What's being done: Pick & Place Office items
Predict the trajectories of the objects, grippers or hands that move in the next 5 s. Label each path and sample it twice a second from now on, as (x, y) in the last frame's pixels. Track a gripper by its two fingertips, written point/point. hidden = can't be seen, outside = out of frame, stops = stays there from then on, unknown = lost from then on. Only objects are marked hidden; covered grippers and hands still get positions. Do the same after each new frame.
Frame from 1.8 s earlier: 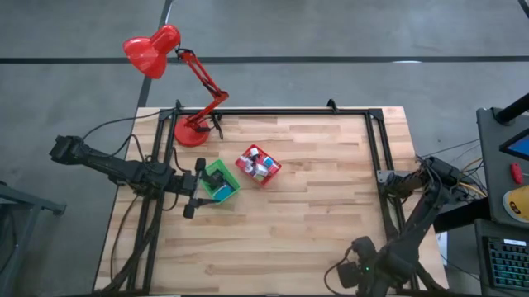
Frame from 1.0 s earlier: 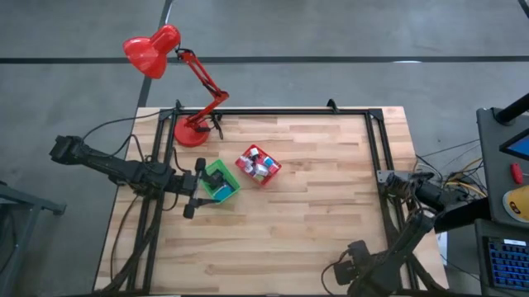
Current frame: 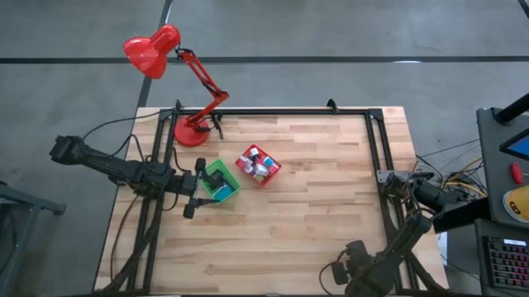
small white box: hidden hidden (330, 227) (304, 210) (275, 206) (255, 201) (241, 194) (227, 188) (214, 186) (212, 187) (211, 184)
robot's right gripper: (355, 264)/(360, 263) (356, 263)/(359, 262) (332, 234)/(334, 233) (305, 211)/(307, 209) (279, 207)/(281, 204) (259, 204)/(259, 201) (250, 192)/(250, 188) (228, 190)/(229, 187) (218, 188)/(218, 185) stops

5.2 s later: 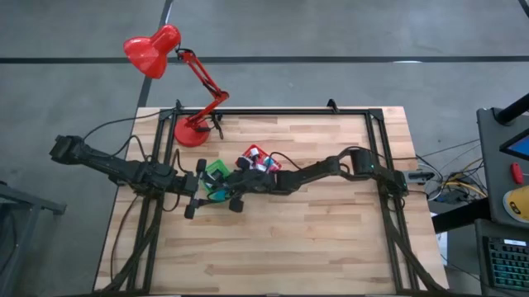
robot's right gripper: (219, 186)/(220, 180) (236, 185)/(237, 178) (272, 178)/(273, 170) (307, 174)/(308, 166) (320, 163)/(323, 156) (336, 174)/(340, 167) (343, 189)/(344, 180) (339, 180)/(339, 171) (336, 175)/(337, 166) stops

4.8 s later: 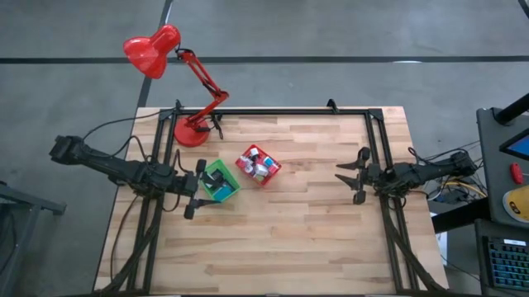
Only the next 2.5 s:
robot's left gripper: (224, 187)/(221, 202) (207, 190)/(201, 205) (203, 184)/(198, 199) (207, 187)/(203, 202) stops

